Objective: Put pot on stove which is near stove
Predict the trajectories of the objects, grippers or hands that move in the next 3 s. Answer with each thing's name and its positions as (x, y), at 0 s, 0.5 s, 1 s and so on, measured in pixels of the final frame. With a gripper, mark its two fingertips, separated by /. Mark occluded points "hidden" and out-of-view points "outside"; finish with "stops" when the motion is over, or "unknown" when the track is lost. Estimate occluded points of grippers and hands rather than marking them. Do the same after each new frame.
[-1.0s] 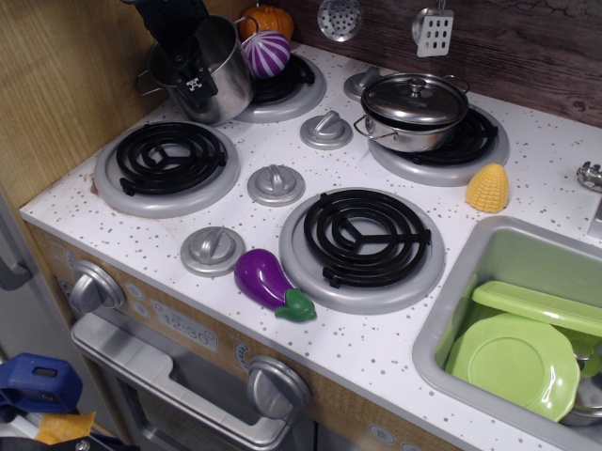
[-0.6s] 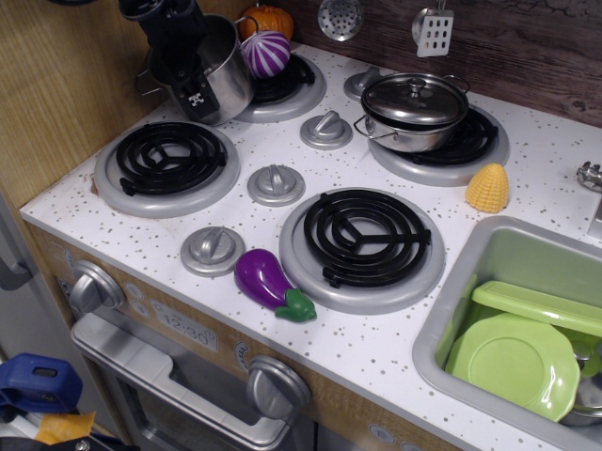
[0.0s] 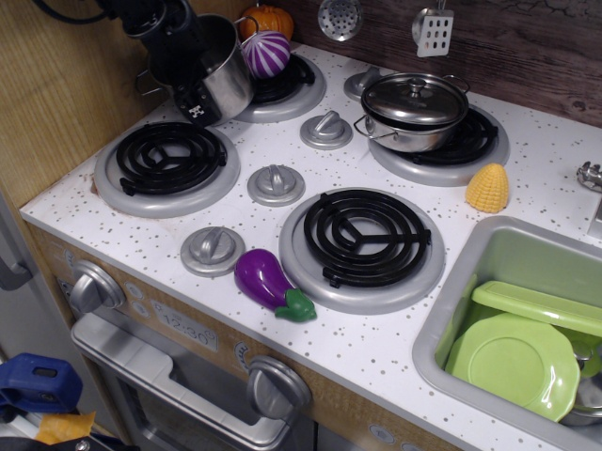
tall steel pot: (201, 70) (200, 70) (186, 66) (167, 81) (166, 93) (168, 116) (169, 130)
black robot gripper: (207, 125)/(199, 97) (204, 118)/(202, 109) (197, 111)/(194, 101) (183, 115)/(180, 105) (188, 120)/(184, 110) (192, 140)/(188, 129) (195, 151)/(191, 140)

